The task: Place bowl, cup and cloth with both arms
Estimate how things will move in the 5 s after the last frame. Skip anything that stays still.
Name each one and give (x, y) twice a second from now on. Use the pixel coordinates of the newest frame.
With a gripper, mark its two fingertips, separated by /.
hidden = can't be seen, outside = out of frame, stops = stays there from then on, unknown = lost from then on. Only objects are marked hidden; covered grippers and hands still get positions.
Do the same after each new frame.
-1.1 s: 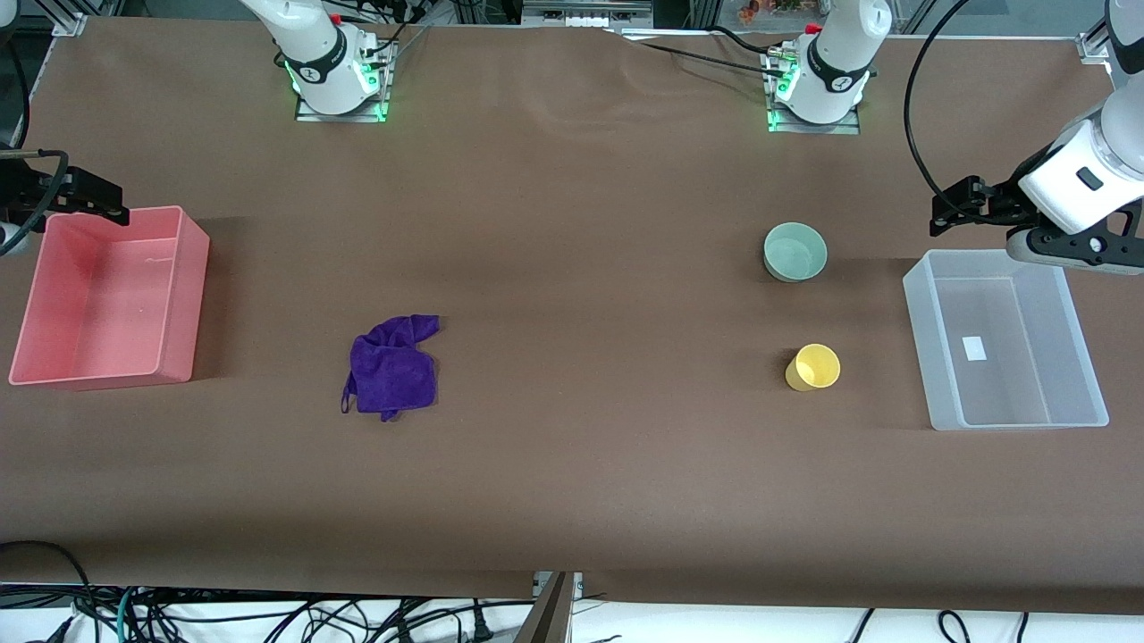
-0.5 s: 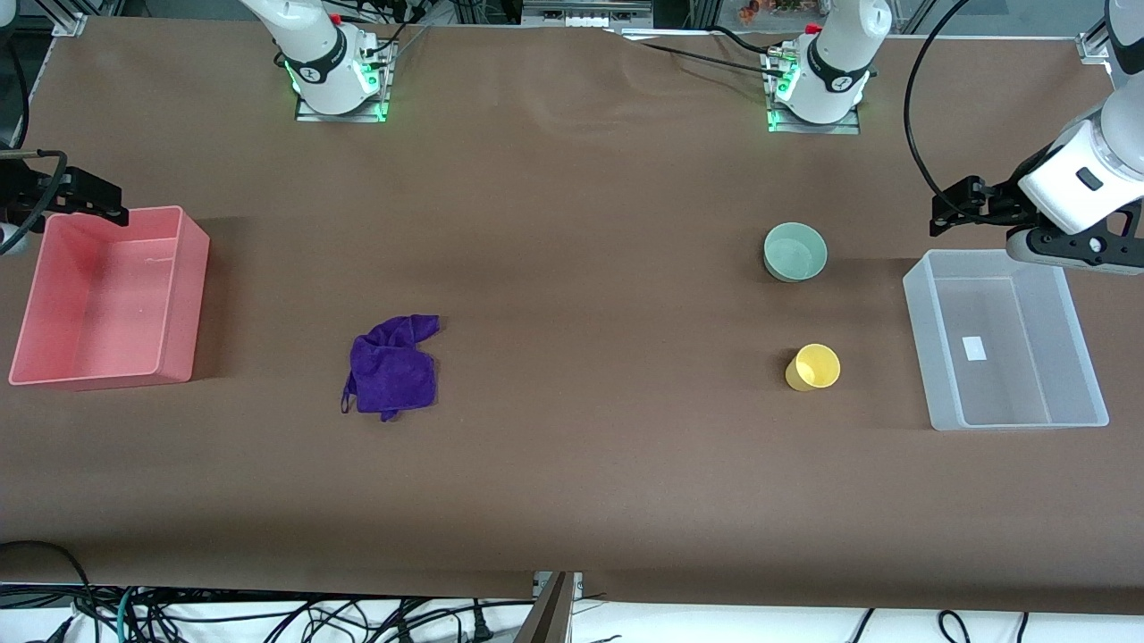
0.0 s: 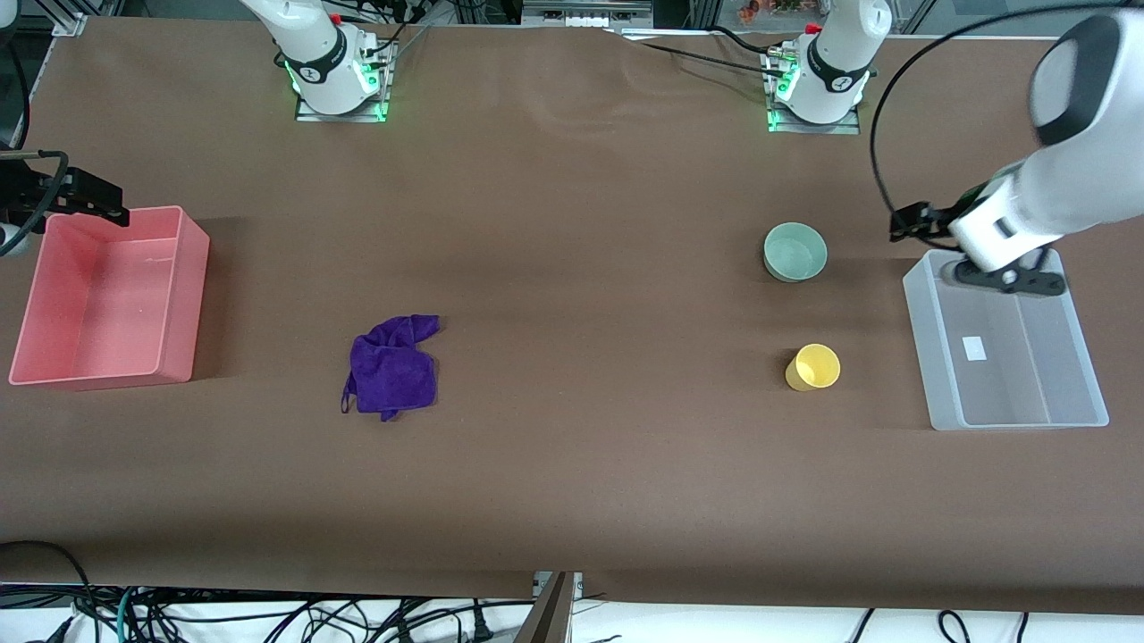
purple cloth: (391, 366) (391, 366) (391, 366) (391, 366) (391, 366) (367, 370) (251, 336) (74, 265) (82, 250) (111, 260) (127, 272)
green bowl: (794, 252) (794, 252) (794, 252) (793, 252) (800, 251) (901, 251) (965, 280) (971, 325) (974, 337) stops
robot's left gripper: (893, 235)/(954, 244) (820, 253)/(866, 274) (792, 254)/(825, 284) (799, 267)/(808, 277) (814, 277)/(814, 278) (922, 280)/(923, 281) (1010, 314)/(1011, 316) (1001, 351)/(1002, 352) (996, 345)/(1022, 374) (918, 344)/(968, 370) (818, 365)/(864, 370)
robot's right gripper: (47, 226)/(123, 219) (114, 273)/(180, 263) (273, 347)/(325, 335) (356, 376)/(401, 365) (366, 374)/(410, 362) (368, 379)/(382, 374) (206, 339)/(212, 337) (6, 247)/(12, 245) (68, 242)/(72, 240) (33, 266)/(64, 252) (49, 283)/(114, 269)

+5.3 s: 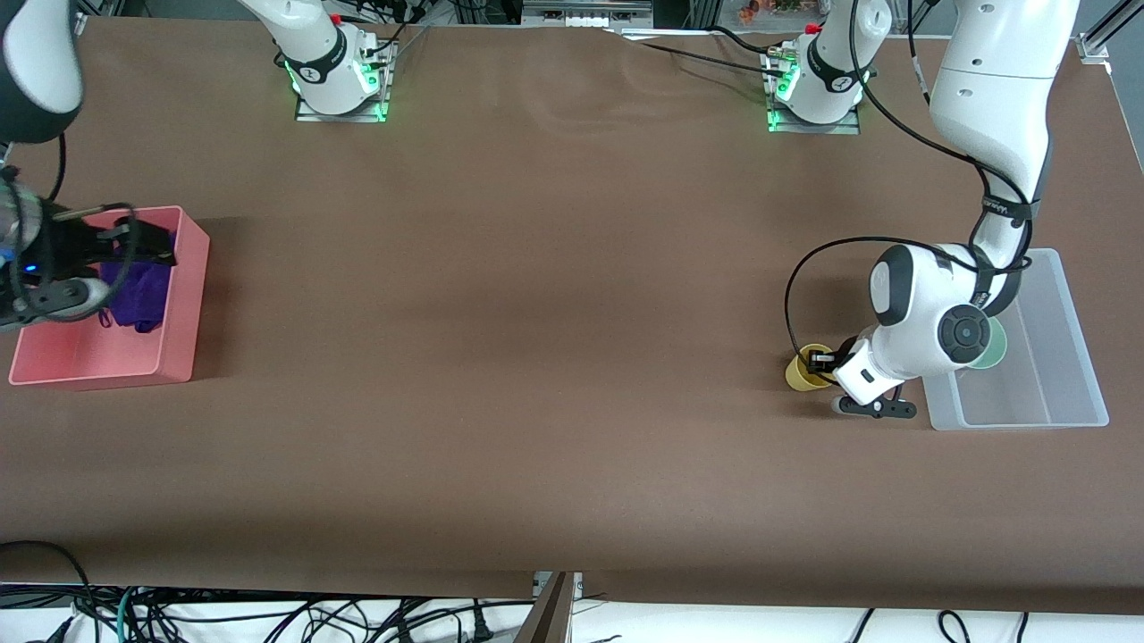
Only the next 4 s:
yellow cup: (813, 368) (826, 361) (923, 334) (1008, 320) (979, 330) stops
robot's left gripper: (809, 368)/(832, 370) (827, 368)/(829, 368) (945, 343)/(947, 343) (1020, 335)/(1022, 336) (994, 340)/(997, 342) (995, 337)/(1036, 354) (948, 285)/(1006, 300) (904, 235)/(978, 249) (920, 223)/(995, 234)
robot's right gripper: (102, 276)/(171, 258) (62, 258)/(139, 250) (33, 227)/(111, 224) (48, 218)/(123, 216) stops

